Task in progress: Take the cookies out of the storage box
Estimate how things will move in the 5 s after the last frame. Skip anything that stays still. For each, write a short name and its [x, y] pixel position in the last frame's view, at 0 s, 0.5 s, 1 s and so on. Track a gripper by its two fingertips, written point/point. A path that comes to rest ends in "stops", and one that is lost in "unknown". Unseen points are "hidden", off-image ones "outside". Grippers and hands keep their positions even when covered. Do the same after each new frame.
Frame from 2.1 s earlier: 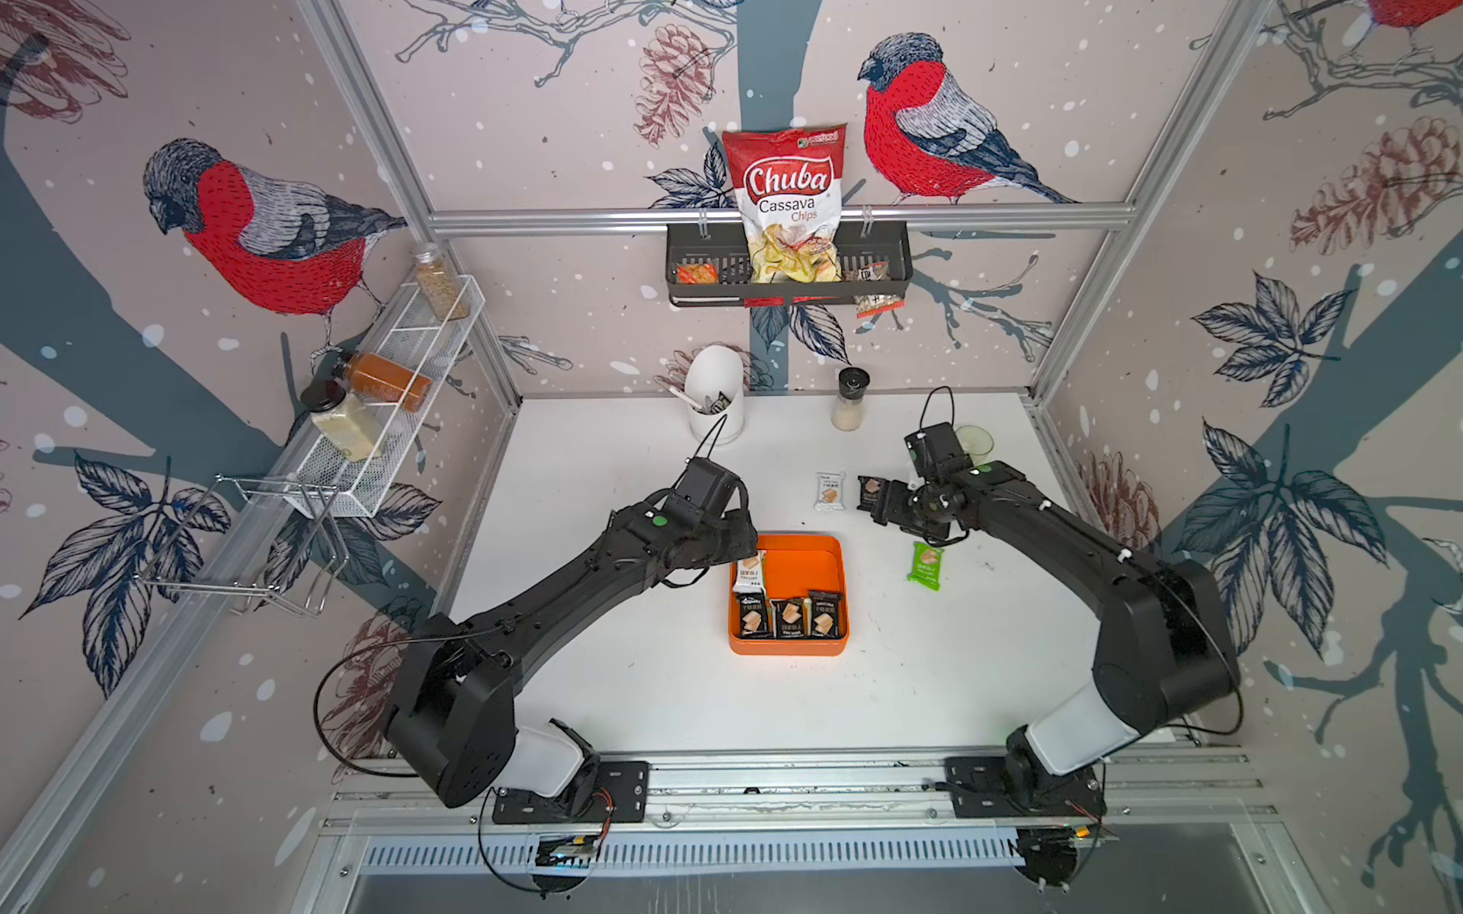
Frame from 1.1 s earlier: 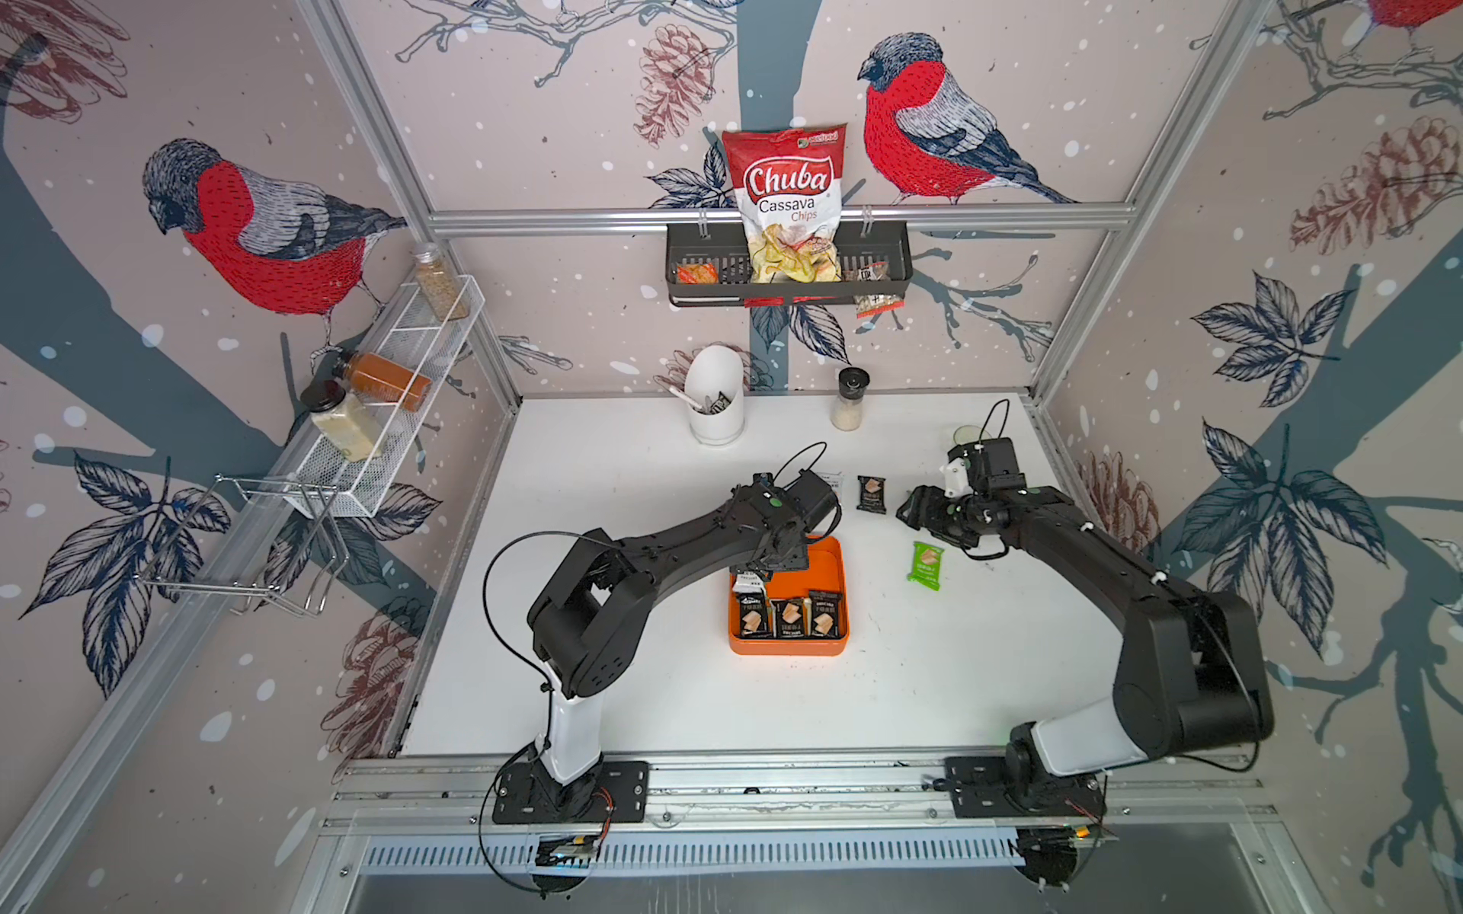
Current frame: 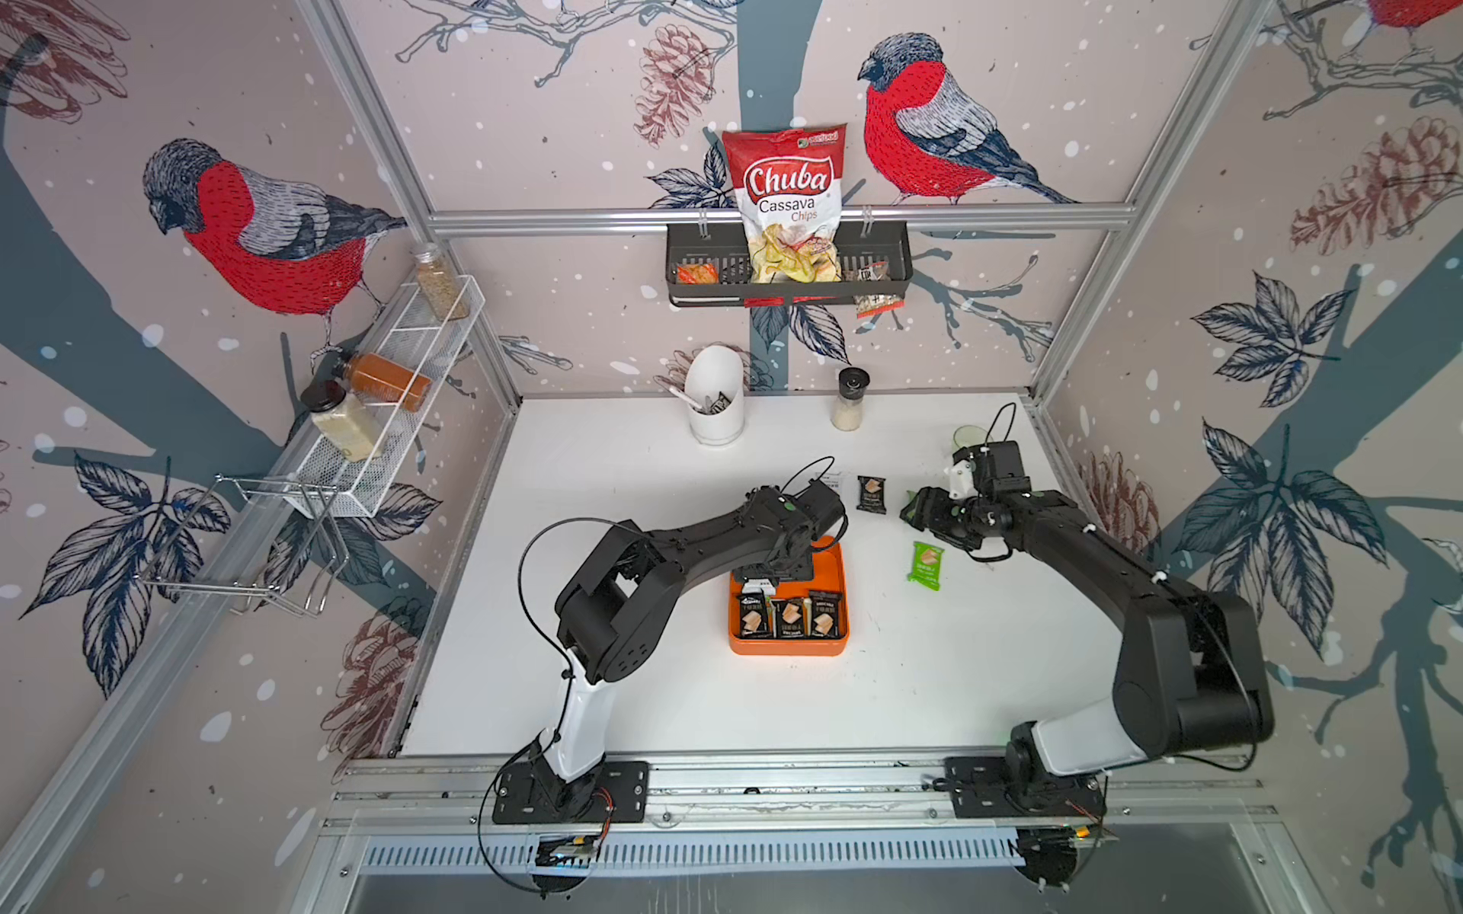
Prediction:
robot's left gripper: [747, 569]/[790, 567] [741, 572]/[778, 571] [747, 573]/[774, 571] [752, 566]/[774, 565] [754, 562]/[777, 560] [691, 523]/[713, 518] [650, 512]/[671, 508] [646, 521]/[667, 518] [633, 517]/[676, 510] [649, 534]/[692, 521] [697, 551]/[739, 538]
robot's right gripper: [902, 515]/[930, 528] [904, 516]/[932, 529] [908, 513]/[936, 526] [908, 512]/[936, 524] [872, 532]/[901, 541] [845, 519]/[874, 527] [848, 493]/[877, 504] [851, 490]/[879, 501] [858, 494]/[887, 505] [873, 516]/[903, 526] [878, 535]/[908, 545]

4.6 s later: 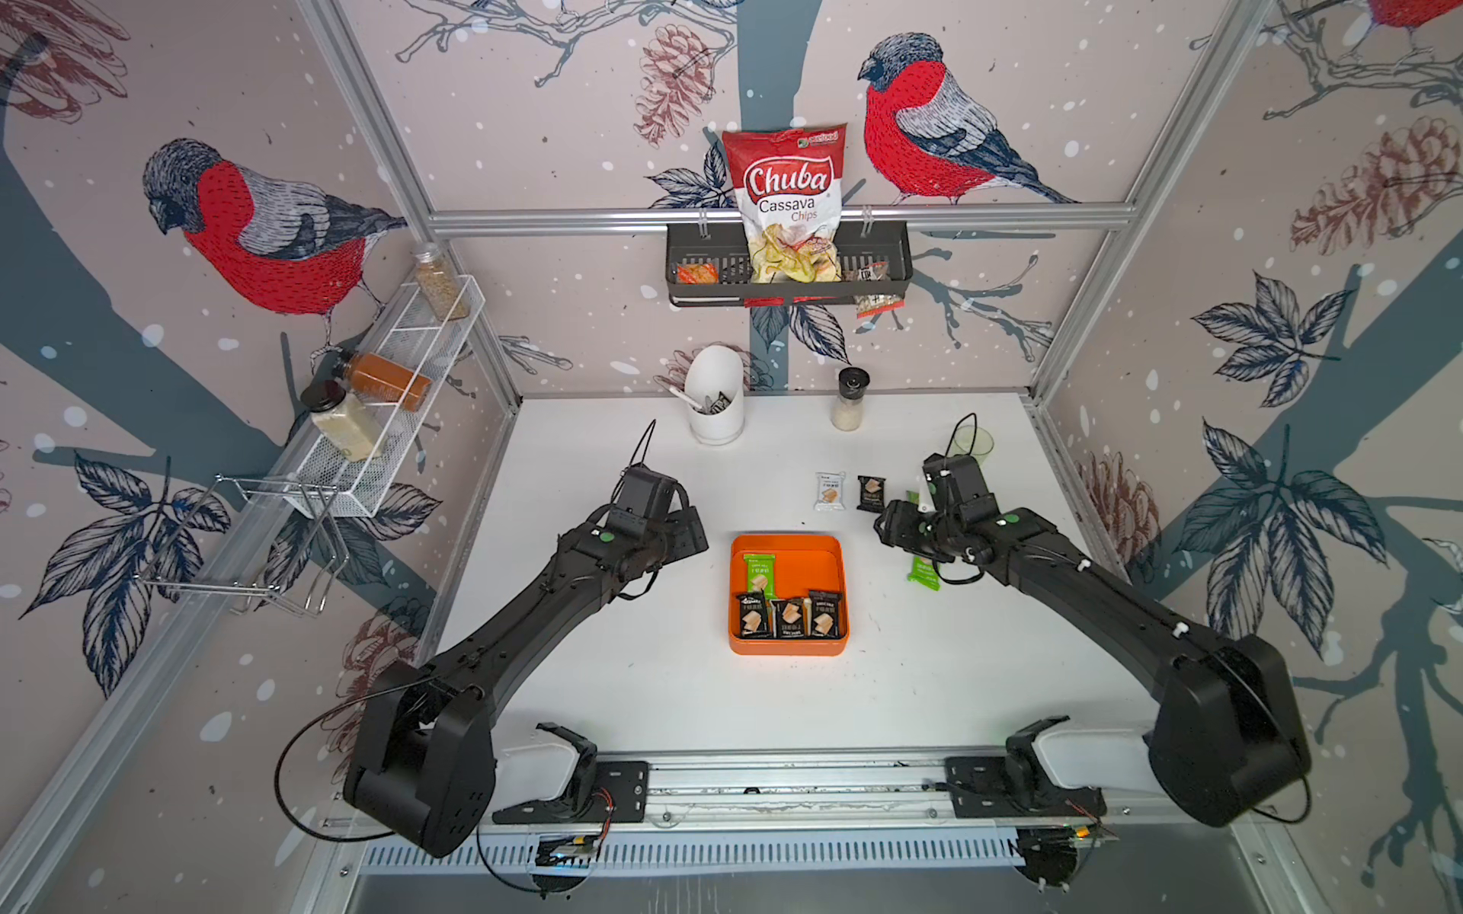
green cookie packet: [759, 576] [759, 576] [759, 576] [759, 576] [758, 578] [762, 578] [768, 570] [768, 563] [724, 555] [654, 544] [631, 535]
robot's left gripper: [658, 544]/[701, 529] [715, 551]/[758, 540] [739, 556]/[783, 553] [743, 566]/[786, 566] [742, 572]/[783, 574] [748, 573]/[781, 575] [758, 562]/[780, 564] [763, 548]/[787, 547] [725, 550]/[750, 546] [641, 535]/[664, 528] [609, 522]/[631, 517]
robot's right gripper: [875, 525]/[905, 535] [880, 535]/[910, 545] [890, 539]/[920, 551] [902, 535]/[931, 549] [908, 533]/[937, 547] [909, 534]/[938, 548] [911, 533]/[940, 546] [909, 535]/[939, 548] [858, 542]/[886, 549] [829, 529]/[858, 537] [821, 498]/[847, 508]

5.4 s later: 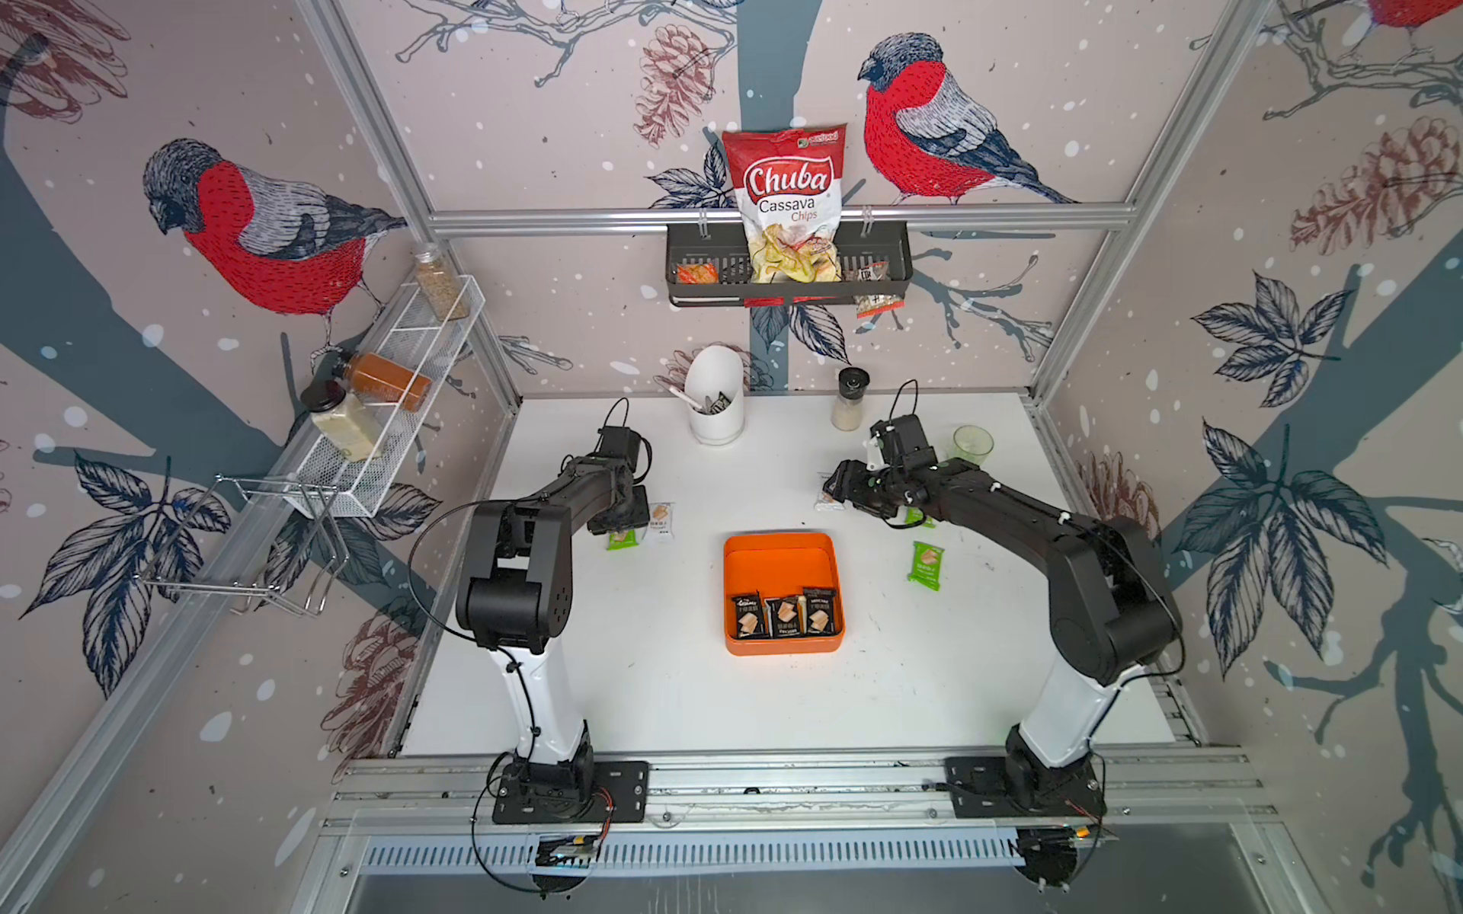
robot's left gripper: [608, 523]/[634, 519] [607, 514]/[643, 504] [657, 547]/[693, 534] [706, 589]/[744, 576] [735, 601]/[774, 594] [744, 601]/[783, 598] [737, 615]/[777, 612] [743, 615]/[773, 612] [739, 614]/[775, 611] [734, 616]/[763, 614] [732, 619]/[764, 617]
robot's right gripper: [825, 487]/[851, 498] [831, 494]/[859, 504] [842, 518]/[870, 528] [848, 528]/[876, 537] [864, 521]/[891, 530] [876, 522]/[903, 533] stops

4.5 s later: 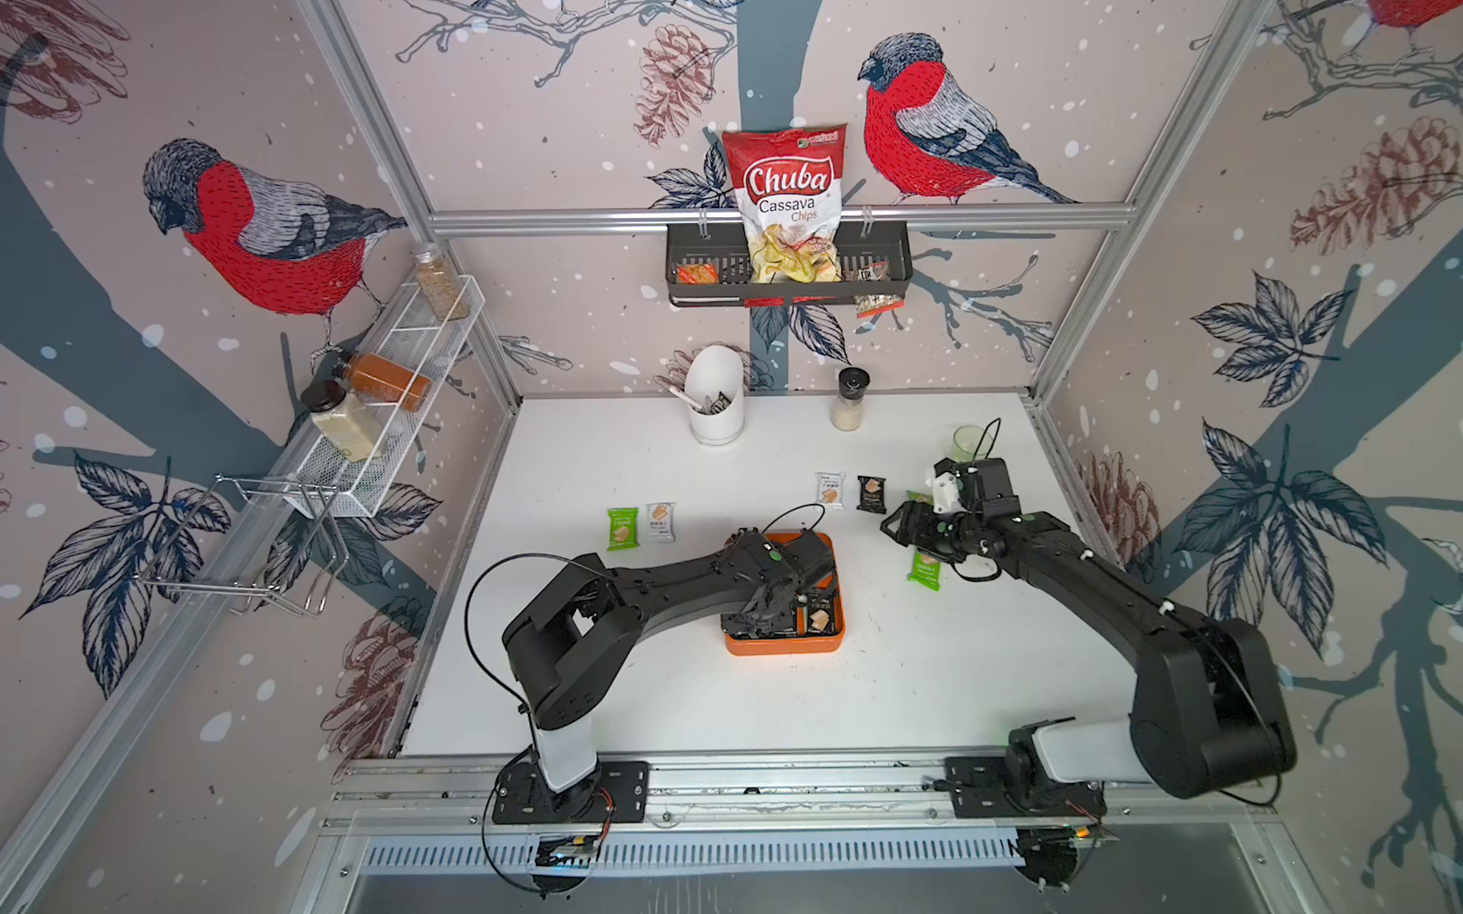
black cookie packet: [747, 617] [746, 618] [746, 618] [747, 614] [747, 610] [746, 604] hidden hidden hidden [691, 504] [691, 509]
robot's left gripper: [734, 616]/[763, 614] [732, 619]/[764, 617] [733, 620]/[761, 618] [747, 607]/[763, 606] [744, 607]/[758, 606] [743, 601]/[752, 600] [746, 573]/[754, 571] [690, 527]/[699, 523] [684, 497]/[691, 494] [696, 499]/[703, 496] [676, 495]/[706, 484]
robot's right gripper: [882, 526]/[909, 538] [881, 524]/[908, 535] [882, 521]/[908, 533] [882, 521]/[909, 532] [883, 521]/[910, 533] [883, 521]/[910, 532] [885, 521]/[911, 533] [884, 512]/[911, 524] [884, 497]/[911, 512] [882, 487]/[909, 502] [886, 485]/[914, 500]

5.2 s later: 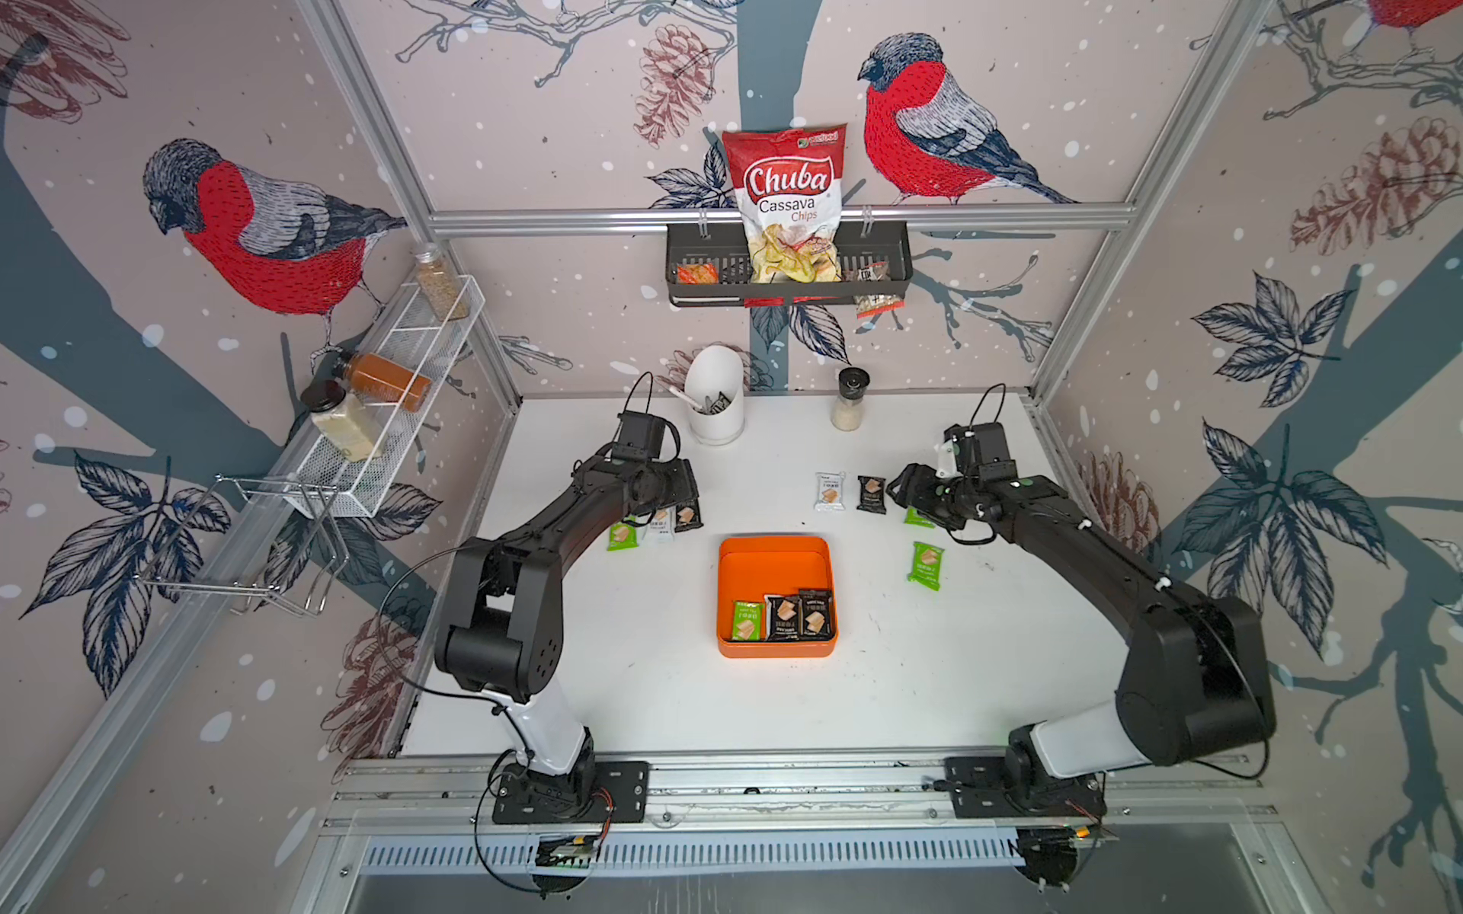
green cookie packet: [747, 622] [747, 622] [747, 622] [747, 622] [747, 622] [747, 622] [747, 622] [752, 619] [746, 599] [731, 577] [683, 573]
robot's left gripper: [663, 495]/[694, 485] [659, 544]/[693, 530] [689, 595]/[724, 581] [731, 593]/[768, 586] [735, 612]/[769, 613] [736, 620]/[770, 622] [733, 618]/[769, 621] [742, 615]/[764, 617] [727, 594]/[751, 594] [724, 563]/[748, 562] [655, 560]/[679, 557]
robot's right gripper: [888, 489]/[916, 504] [882, 512]/[910, 526] [876, 522]/[903, 534] [882, 520]/[909, 532] [888, 521]/[916, 533] [893, 521]/[921, 533] [894, 517]/[921, 530] [894, 517]/[921, 530] [895, 518]/[922, 530] [886, 519]/[914, 531] [871, 514]/[899, 526]

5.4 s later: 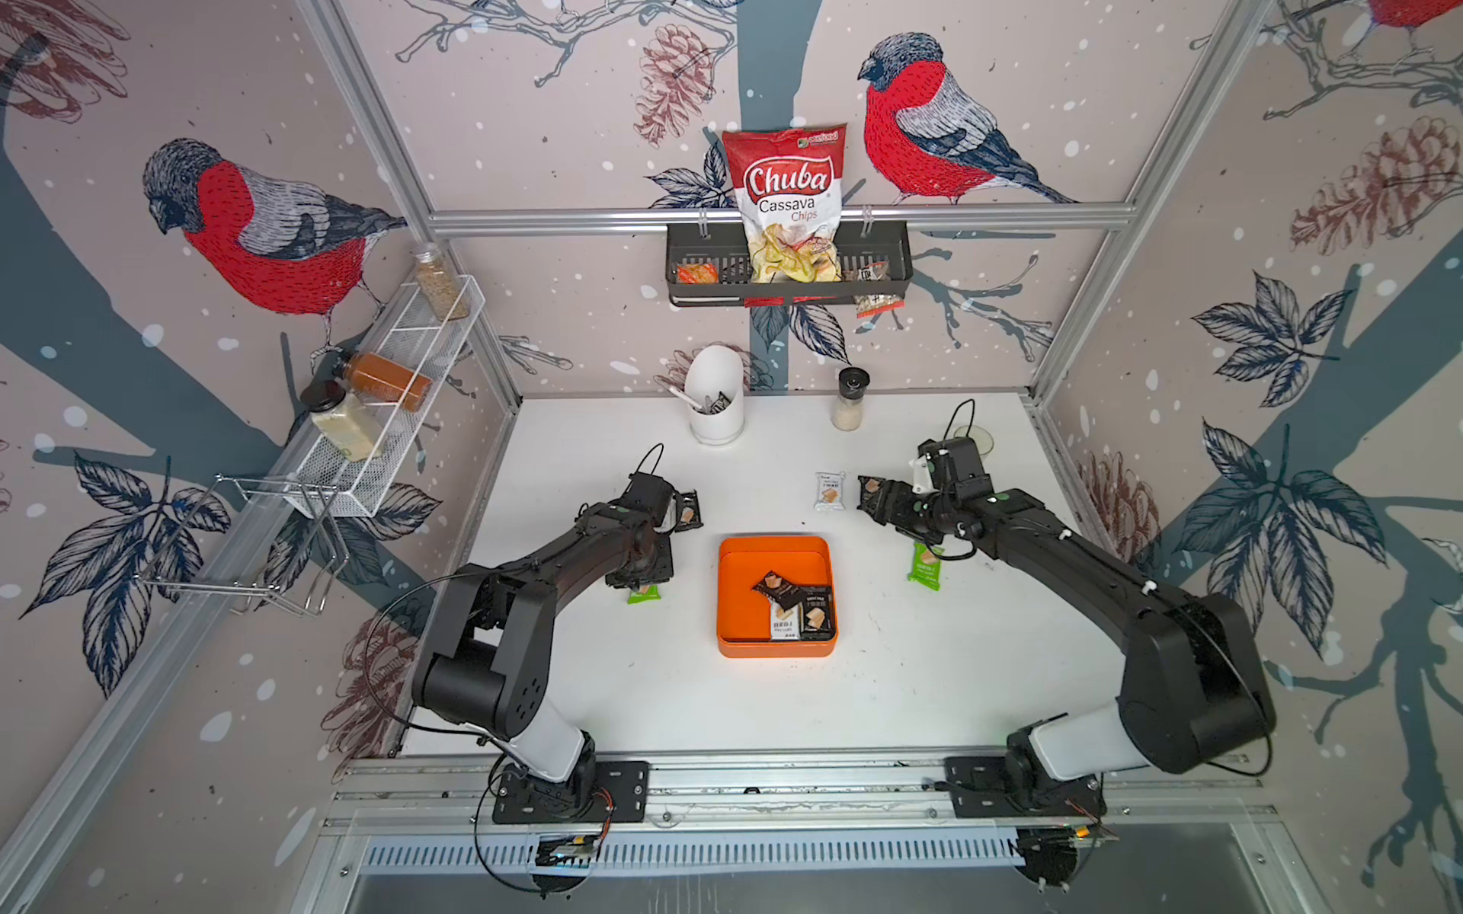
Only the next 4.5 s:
robot's left gripper: [633, 576]/[656, 572] [629, 578]/[657, 575] [626, 563]/[663, 554] [672, 559]/[707, 539] [745, 584]/[777, 560] [751, 602]/[781, 575] [757, 602]/[781, 574] [755, 605]/[774, 583] [760, 595]/[772, 581] [761, 585]/[771, 572]
robot's right gripper: [864, 507]/[892, 520] [862, 503]/[890, 516] [866, 504]/[894, 516] [875, 514]/[904, 525] [891, 521]/[921, 532] [909, 522]/[940, 535] stops

